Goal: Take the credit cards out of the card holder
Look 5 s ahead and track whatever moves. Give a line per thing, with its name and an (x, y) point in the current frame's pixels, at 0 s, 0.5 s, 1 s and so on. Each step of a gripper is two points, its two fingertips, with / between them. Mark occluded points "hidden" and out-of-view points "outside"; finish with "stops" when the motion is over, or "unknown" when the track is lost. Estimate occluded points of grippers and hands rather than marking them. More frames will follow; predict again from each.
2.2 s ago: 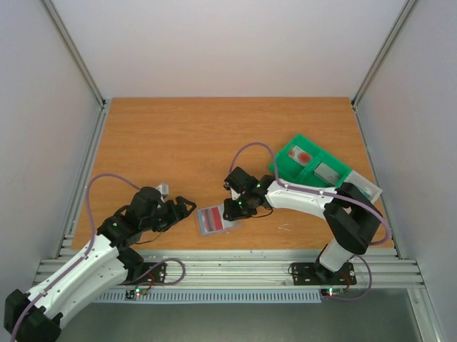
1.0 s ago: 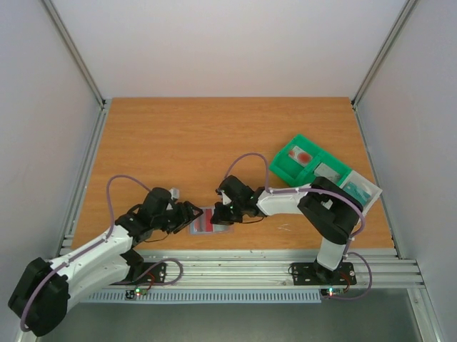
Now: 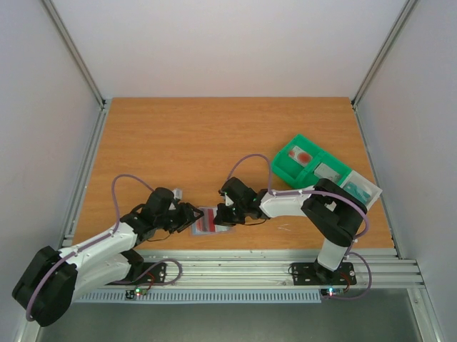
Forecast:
first red and white credit card: (206, 220) (207, 220) (208, 220) (211, 219) (214, 219) (219, 218) stops
robot's left gripper: (196, 219)/(203, 214) (201, 217)/(206, 213) (204, 217)/(209, 214) (208, 214)/(212, 211) (212, 213)/(216, 210) (215, 212)/(219, 209) (214, 213)/(218, 209) (212, 214)/(216, 211) (211, 216)/(216, 213) stops
robot's right gripper: (214, 223)/(214, 223) (214, 223)/(214, 223) (215, 223)/(218, 221) (225, 210)/(228, 208) (226, 209)/(230, 208) (227, 209)/(231, 208) (228, 210)/(231, 209) (228, 218)/(230, 217) (229, 222)/(231, 221) stops

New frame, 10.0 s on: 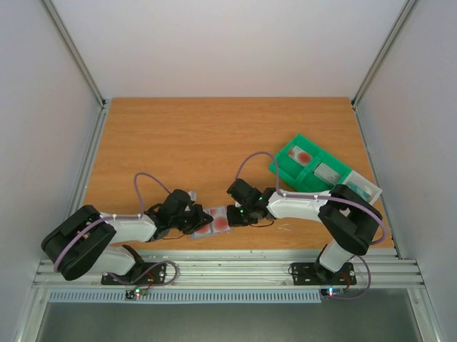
first red and white credit card: (219, 219) (215, 220) (207, 222) (207, 222) (209, 223) (209, 223) (209, 223) (209, 223) (209, 223) (209, 222) (204, 221)
robot's left gripper: (213, 219)/(213, 219) (208, 218)/(208, 218) (201, 221)/(201, 221) (201, 220)/(201, 220) (204, 221)/(206, 220) (201, 221)/(206, 218) (200, 221)/(206, 217) (204, 218)/(209, 215) (205, 220)/(210, 216) (199, 223)/(206, 219) (204, 217)/(204, 217)
robot's right gripper: (229, 222)/(229, 222) (229, 222)/(229, 222) (230, 223)/(230, 223) (221, 219)/(221, 219) (217, 221)/(217, 221) stops

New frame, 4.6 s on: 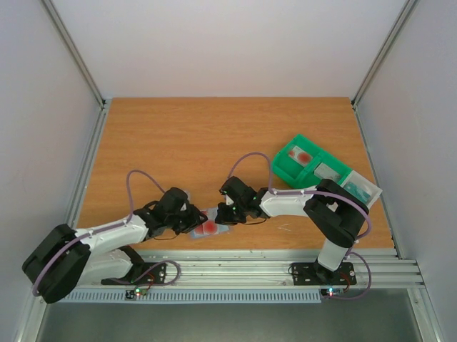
first red and white credit card: (208, 222) (203, 220) (199, 205) (199, 201) (199, 199) (199, 197) (201, 201) (205, 211) (205, 214) (201, 206) (197, 198)
robot's left gripper: (202, 221)/(207, 218) (201, 216)/(201, 216) (194, 203)/(194, 203) (193, 200)/(193, 200) (195, 198)/(195, 198) (194, 197)/(194, 197) (195, 200)/(196, 198) (204, 208)/(206, 207) (207, 207)/(207, 207) (197, 196)/(197, 196) (195, 191)/(195, 191)
robot's right gripper: (216, 222)/(216, 222) (216, 222)/(216, 222) (211, 210)/(218, 207) (204, 206)/(212, 204) (202, 206)/(209, 204) (203, 207)/(214, 206) (208, 206)/(208, 206) (215, 222)/(215, 222) (215, 222)/(217, 218) (212, 207)/(214, 205) (209, 202)/(211, 201)

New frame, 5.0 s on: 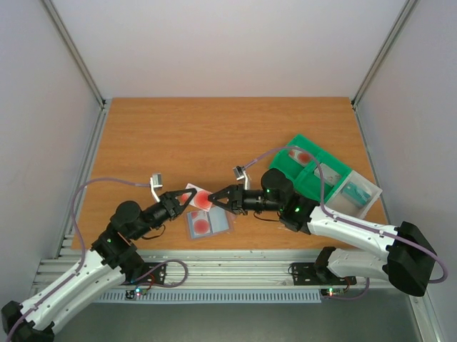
first red and white credit card: (197, 197) (197, 195) (197, 194) (206, 189) (238, 167) (281, 155) (299, 153) stops
second red and white credit card: (200, 223) (200, 223) (200, 223) (200, 223) (200, 223) (200, 223) (200, 223) (201, 223) (204, 222) (208, 222) (209, 222)
robot's left gripper: (195, 190)/(195, 190) (195, 188)/(195, 188) (192, 188)/(192, 188) (184, 198)/(193, 190) (180, 204)/(195, 196) (175, 218)/(195, 209) (172, 230)/(192, 220) (182, 226)/(200, 216) (194, 220)/(212, 211) (193, 218)/(210, 210) (186, 222)/(204, 214)
robot's right gripper: (209, 202)/(211, 201) (209, 201)/(211, 201) (210, 201)/(210, 201) (215, 195)/(215, 195) (247, 173)/(247, 173) (289, 152)/(289, 152) (303, 155)/(303, 155) (301, 150)/(301, 150) (303, 149)/(304, 149) (305, 150)/(308, 151) (305, 148)/(310, 151)

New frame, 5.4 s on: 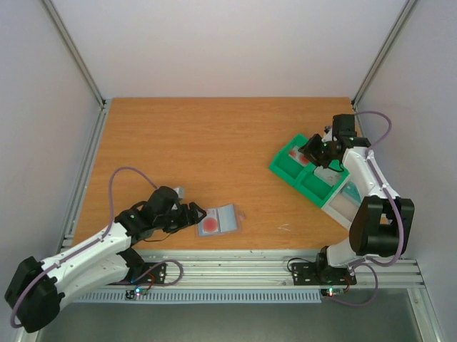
robot's left gripper: (190, 220)/(206, 214) (199, 220)/(209, 216) (205, 218)/(205, 218) (205, 220)/(205, 220) (206, 221)/(206, 221) (206, 220)/(206, 220) (203, 220)/(206, 218) (203, 223)/(203, 223) (202, 223)/(202, 223) (199, 224)/(200, 223) (197, 225)/(198, 224)
robot's right gripper: (297, 151)/(303, 153) (269, 174)/(274, 174) (243, 203)/(248, 202) (227, 218)/(232, 216) (225, 219)/(229, 217) (221, 218)/(225, 217) (219, 222)/(222, 221) stops

